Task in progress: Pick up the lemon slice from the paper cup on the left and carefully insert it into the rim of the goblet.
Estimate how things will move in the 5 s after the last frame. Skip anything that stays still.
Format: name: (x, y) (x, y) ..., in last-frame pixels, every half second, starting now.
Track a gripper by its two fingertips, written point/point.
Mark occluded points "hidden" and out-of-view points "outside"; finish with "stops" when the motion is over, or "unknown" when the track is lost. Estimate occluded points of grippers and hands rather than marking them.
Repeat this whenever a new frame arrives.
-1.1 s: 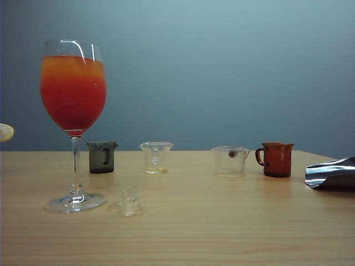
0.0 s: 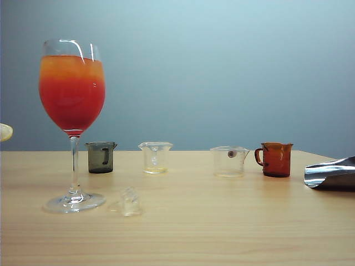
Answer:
yellow lemon slice: (2, 132) (2, 132) (2, 132) (2, 132) (2, 132) (5, 132) (11, 94) (22, 43) (39, 2) (44, 17) (44, 32)
robot's left gripper: outside outside outside outside/(11, 112) outside/(14, 127) (4, 129)/(6, 128) (16, 79)/(17, 78) (32, 23)/(34, 22) outside (60, 5)/(61, 4) (60, 29)/(61, 28)

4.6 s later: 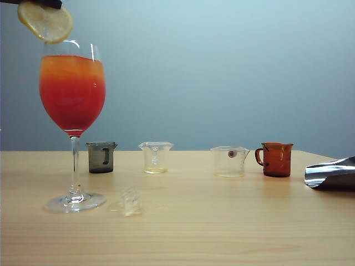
yellow lemon slice: (45, 22) (43, 36) (44, 44) (46, 46) (48, 40) (47, 42) (46, 47) stops
robot's left gripper: (61, 9)/(61, 8) (60, 30)/(60, 29) (57, 46)/(58, 45) (62, 38)/(63, 37) (62, 33)/(63, 32) (60, 36)/(64, 30) (56, 10)/outside outside outside outside outside

